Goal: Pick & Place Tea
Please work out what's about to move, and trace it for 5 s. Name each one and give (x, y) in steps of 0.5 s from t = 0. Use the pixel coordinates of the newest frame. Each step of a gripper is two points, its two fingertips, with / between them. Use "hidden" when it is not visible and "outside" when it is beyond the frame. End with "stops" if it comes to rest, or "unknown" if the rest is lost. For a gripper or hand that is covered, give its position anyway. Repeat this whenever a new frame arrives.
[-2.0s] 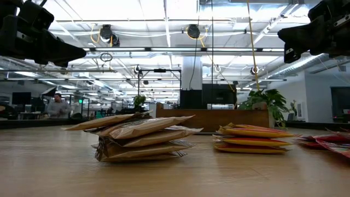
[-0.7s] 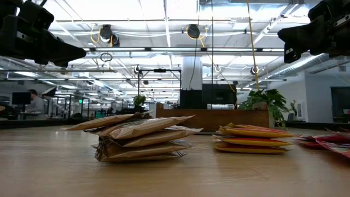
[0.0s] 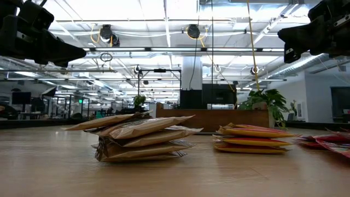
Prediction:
robot's left gripper: (87, 55)/(86, 54) (87, 55)/(86, 54) (87, 55)/(86, 54) (87, 55)/(86, 54) (87, 55)/(86, 54) (87, 55)/(86, 54) (87, 55)/(86, 54) (87, 54)/(86, 53) (84, 50)/(82, 48) (92, 10)/(90, 7) (148, 11)/(147, 9)

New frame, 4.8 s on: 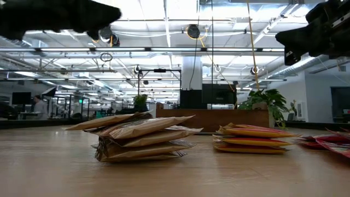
robot's left gripper: (125, 13)/(124, 11) (175, 23)/(174, 20) (233, 43)/(234, 40) (302, 73)/(305, 72) (329, 101)/(330, 102) (336, 102)/(337, 102) (340, 120)/(341, 120) (328, 132)/(328, 132) (319, 133)/(319, 133) (323, 125)/(324, 125) (321, 129)/(322, 130)
robot's right gripper: (276, 49)/(276, 49) (286, 34)/(286, 34) (318, 71)/(318, 71) outside outside outside outside/(345, 137) outside/(344, 140) (344, 131)/(340, 140) stops

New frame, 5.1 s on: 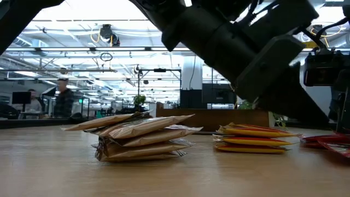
red strawberry tea packet: (330, 138) (335, 140) (342, 138) (343, 135) (344, 133) (331, 117) (305, 95) (300, 102) (285, 94) (277, 89) (274, 85)
red tea packet: (326, 144) (330, 144) (333, 144) (333, 143) (332, 142) (325, 141) (315, 143) stops
robot's left gripper: (323, 124)/(324, 124) (330, 134)/(331, 134) (326, 139)/(327, 140) (329, 142)/(329, 142) (316, 136)/(319, 138) (283, 88)/(285, 88) (272, 80)/(274, 81) (270, 68)/(279, 69) (272, 75)/(288, 71) (276, 75)/(280, 74) (274, 75)/(275, 75)
robot's right gripper: (347, 130)/(343, 140) outside outside outside (342, 139)/(342, 139) (324, 108)/(324, 108) (301, 76)/(300, 76) (295, 85)/(295, 85) (282, 72)/(282, 72) (277, 67)/(277, 67) (279, 63)/(276, 63)

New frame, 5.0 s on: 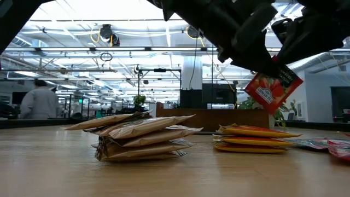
red strawberry tea packet: (274, 85) (275, 60) (275, 36) (274, 32) (273, 35) (273, 42) (273, 48) (269, 54) (251, 63) (235, 83) (239, 97)
robot's left gripper: (274, 75)/(275, 75) (278, 58)/(278, 58) (275, 23)/(275, 23) (276, 18)/(276, 18) (273, 24)/(273, 24) (274, 35)/(275, 35) (267, 41)/(267, 41) (193, 28)/(193, 26) (133, 25)/(133, 24) (123, 38)/(123, 37) (127, 26)/(126, 26)
robot's right gripper: (279, 63)/(276, 63) (299, 20)/(285, 30) (303, 24)/(290, 34) (289, 43)/(280, 50) (285, 36)/(276, 43) (277, 44)/(273, 48) (275, 45)/(275, 45) (276, 51)/(276, 51) (248, 55)/(248, 55) (234, 79)/(234, 79) (238, 95)/(238, 95)

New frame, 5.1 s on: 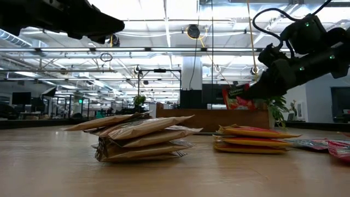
red strawberry tea packet: (239, 100) (240, 104) (240, 108) (241, 111) stops
yellow tea packet: (257, 131) (257, 131) (257, 131) (257, 131) (257, 131) (257, 131) (257, 131) (257, 131) (257, 131) (251, 130) (249, 129)
robot's left gripper: (127, 26)/(126, 26) (126, 28)/(125, 28) (127, 29)/(125, 28) (127, 30)/(125, 29) (127, 31)/(125, 29) (126, 34)/(124, 33) (146, 60)/(145, 58) (217, 72)/(219, 68) (212, 120)/(228, 109) (209, 136)/(224, 126) (222, 132)/(237, 117)
robot's right gripper: (237, 96)/(237, 96) (235, 100)/(235, 100) (232, 91)/(233, 92) (231, 70)/(231, 71) (238, 87)/(238, 87) (235, 91)/(235, 91) (255, 60)/(255, 60) (267, 109)/(267, 109) (273, 128)/(273, 128) (271, 148)/(271, 148) (272, 152)/(272, 152)

